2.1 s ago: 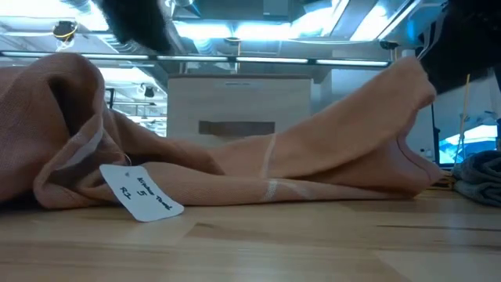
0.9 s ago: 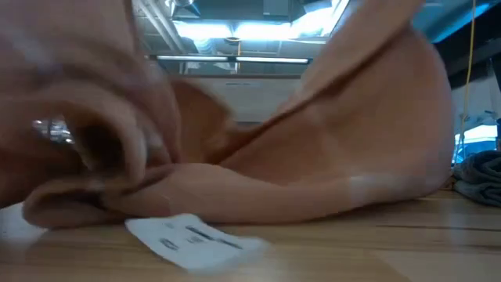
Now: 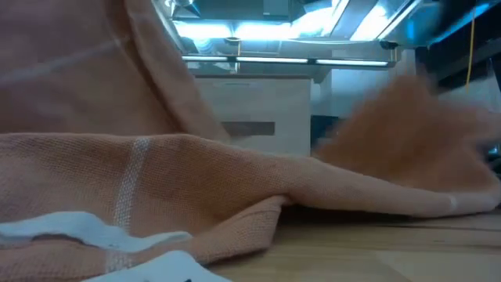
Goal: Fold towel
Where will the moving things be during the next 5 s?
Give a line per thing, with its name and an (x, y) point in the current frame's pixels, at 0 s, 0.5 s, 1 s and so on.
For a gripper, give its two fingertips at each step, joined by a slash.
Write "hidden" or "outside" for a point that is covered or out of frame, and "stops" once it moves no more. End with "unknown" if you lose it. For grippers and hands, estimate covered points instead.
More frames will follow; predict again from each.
pink checked towel: (180, 161) (160, 161) (164, 153) (164, 153) (167, 152) (190, 154) (219, 157) (231, 153) (229, 156) (244, 137) (279, 91)
robot's left gripper: outside outside outside outside outside outside (130, 130)/(127, 125) (130, 195)/(123, 195) (102, 203)/(101, 204) outside outside
robot's right gripper: (442, 27)/(437, 33) outside outside outside outside outside outside (408, 15)/(407, 16) (407, 15)/(406, 15) outside outside

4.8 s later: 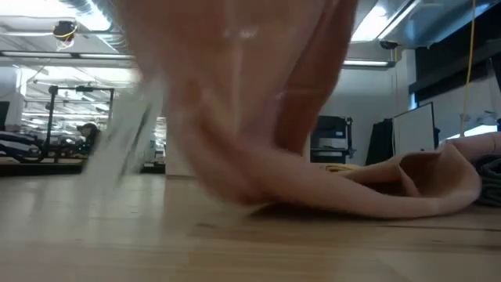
pink checked towel: (270, 102) (294, 74) (238, 67) (227, 67) (234, 68) (243, 70) (236, 75) (225, 90) (216, 110) (207, 129) (204, 142)

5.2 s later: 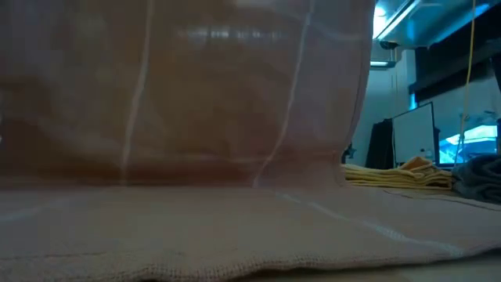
pink checked towel: (204, 145) (204, 153) (204, 166) (206, 172) (210, 168) (215, 161) (226, 161) (232, 168) (236, 187) (243, 216) (242, 220)
robot's right gripper: outside outside (305, 7)/(305, 7) outside (342, 26)/(342, 26) (388, 16)/(388, 16) (483, 64)/(481, 64) outside outside outside outside/(472, 111)

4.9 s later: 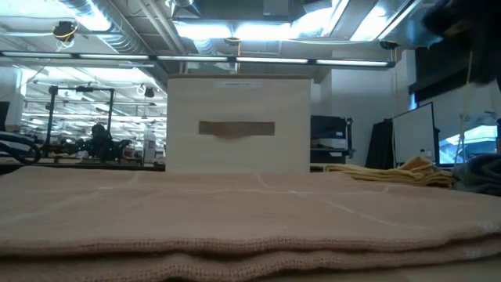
pink checked towel: (243, 219) (239, 221) (236, 221) (232, 221) (231, 221) (231, 221) (231, 221) (232, 221) (230, 209) (219, 175) (209, 140)
robot's right gripper: outside outside outside (366, 130)/(349, 132) (360, 153)/(338, 156) (362, 151)/(339, 156) (385, 157)/(351, 161) (401, 217)/(364, 202) (398, 224)/(378, 214) (387, 219)/(386, 218) (389, 137)/(388, 137)

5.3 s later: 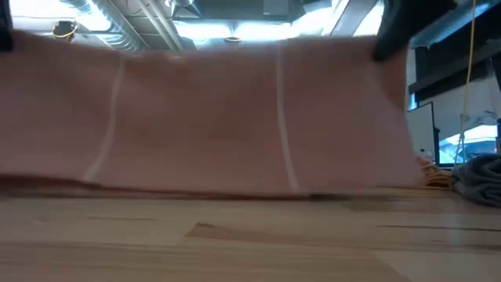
pink checked towel: (202, 118) (209, 92) (229, 118) (239, 176) (247, 201) (247, 201) (247, 201) (245, 201) (243, 201) (228, 196) (218, 187)
folded gray towel: (481, 179) (481, 179) (481, 179) (481, 179) (481, 179) (481, 179) (481, 179) hidden hidden (470, 185) (468, 185)
robot's left gripper: (3, 47)/(3, 47) outside outside outside outside (47, 38)/(27, 19) (129, 141)/(118, 141) (105, 184)/(86, 193) (124, 179)/(108, 186) (162, 183)/(151, 190) (182, 192)/(179, 198)
robot's right gripper: (377, 61)/(377, 61) (383, 46)/(383, 46) outside (432, 157)/(430, 157) (441, 157)/(426, 150) (411, 124)/(388, 125) (429, 166)/(421, 178) (409, 185)/(422, 206) (375, 198)/(395, 223) (358, 191)/(362, 197) (363, 179)/(364, 180)

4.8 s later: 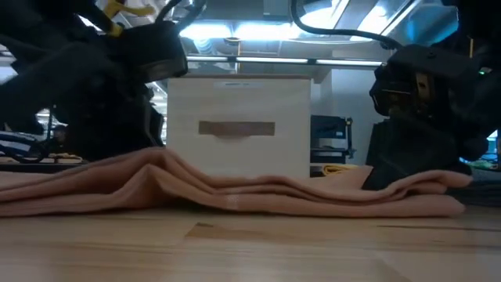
pink checked towel: (219, 190) (215, 182) (199, 177) (182, 171) (172, 167) (170, 163) (164, 161) (141, 163) (117, 164) (117, 158) (118, 158)
robot's left gripper: (182, 192)/(179, 197) (178, 193)/(172, 200) (176, 193)/(170, 201) (152, 151)/(142, 153) (141, 196)/(135, 203) (159, 131)/(155, 126) (6, 203)/outside (57, 205)/(36, 213) (32, 173)/outside outside outside
robot's right gripper: (360, 194)/(362, 196) (347, 127)/(348, 128) (278, 77)/(279, 79) (259, 68)/(260, 70) (246, 58)/(247, 60) (201, 47)/(202, 50) (197, 41)/(198, 44) (135, 29)/(136, 32) (112, 71)/(114, 74) (100, 63)/(102, 67) (104, 70)/(105, 73)

